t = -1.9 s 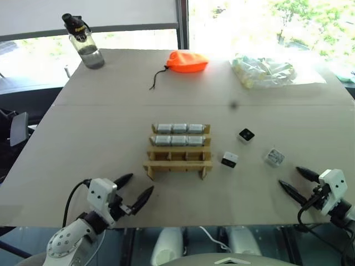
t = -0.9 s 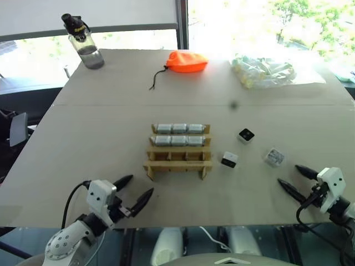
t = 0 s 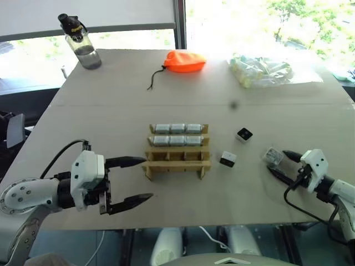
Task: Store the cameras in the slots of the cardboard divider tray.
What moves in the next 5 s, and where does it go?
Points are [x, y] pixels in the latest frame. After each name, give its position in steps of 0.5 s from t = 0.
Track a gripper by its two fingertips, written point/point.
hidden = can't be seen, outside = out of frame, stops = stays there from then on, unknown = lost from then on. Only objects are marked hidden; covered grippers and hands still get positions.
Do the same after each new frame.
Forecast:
small silver cube camera: [273, 157] [274, 157] [252, 132] [221, 135] [190, 138] [175, 142] [167, 145] [160, 148] [159, 151] [158, 147] [158, 152]
left gripper: [147, 160]/[154, 194] [145, 155]/[153, 188] [144, 141]/[155, 170] [157, 137]/[165, 159] [170, 133]/[175, 149] [173, 135]/[175, 144] [166, 139]/[168, 148] [159, 142]/[160, 151] [155, 144]/[156, 155] [156, 140]/[157, 151] [156, 145]/[156, 156]
right gripper: [282, 151]/[266, 166] [278, 154]/[268, 163] [257, 125]/[249, 140] [223, 127]/[220, 142] [189, 128]/[190, 143] [179, 129]/[182, 147] [190, 128]/[191, 153] [201, 127]/[201, 160] [239, 147]/[234, 179] [245, 154]/[239, 183] [251, 158]/[246, 190]

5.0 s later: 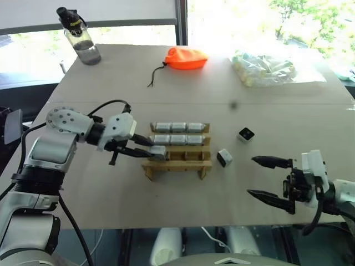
small silver and black cube camera: [224, 158] [224, 158] [223, 158] [223, 157] [224, 156] [223, 153] [220, 139] [174, 144] [172, 157] stops
left gripper: [156, 145]/[156, 156] [156, 143]/[158, 156] [156, 132]/[158, 156] [141, 141]/[145, 172] [131, 151]/[136, 185] [132, 154]/[135, 191] [132, 153]/[135, 191] [124, 153]/[129, 188] [119, 156]/[125, 192] [120, 155]/[126, 191] [125, 151]/[130, 187]
right gripper: [251, 158]/[246, 190] [263, 163]/[259, 195] [259, 158]/[251, 187] [245, 151]/[230, 173] [232, 149]/[217, 162] [225, 148]/[215, 154] [223, 132]/[211, 140] [173, 136]/[165, 149] [171, 149]/[165, 162] [179, 145]/[175, 158] [223, 127]/[211, 142]

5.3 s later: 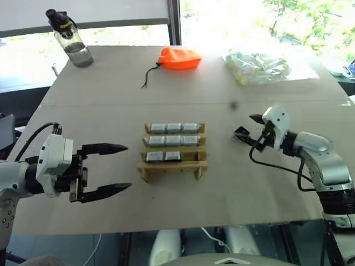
small silver and black cube camera: [241, 134] [243, 135] [241, 133] [227, 126] [205, 128] [199, 134] [196, 137] [198, 138] [199, 141] [198, 144] [197, 149]
left gripper: [128, 148]/[132, 184] [126, 143]/[132, 177] [129, 140]/[137, 169] [157, 130]/[165, 152] [187, 122]/[192, 141] [193, 125]/[197, 143] [195, 128]/[198, 142] [197, 132]/[199, 140] [197, 135]/[199, 145] [197, 138]/[198, 148] [195, 143]/[197, 153]
right gripper: [248, 116]/[233, 133] [247, 128]/[233, 142] [244, 128]/[234, 138] [227, 119]/[222, 132] [203, 119]/[204, 135] [197, 124]/[199, 141] [193, 126]/[196, 144] [194, 119]/[197, 147] [235, 142]/[232, 169] [262, 156]/[257, 182] [265, 155]/[261, 183]

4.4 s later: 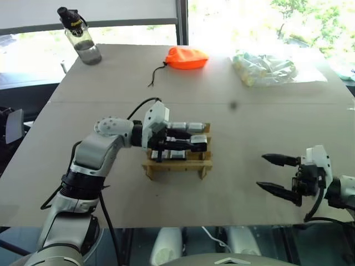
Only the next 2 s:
small silver and black cube camera: [199, 144] [197, 148] [196, 153] [194, 155] [194, 155]
left gripper: [197, 137]/[199, 147] [195, 142]/[197, 152] [194, 147]/[196, 156] [185, 138]/[188, 159] [143, 145]/[154, 166]
right gripper: [261, 156]/[256, 182] [264, 155]/[260, 183] [267, 154]/[264, 183] [269, 154]/[265, 183] [274, 150]/[269, 173]

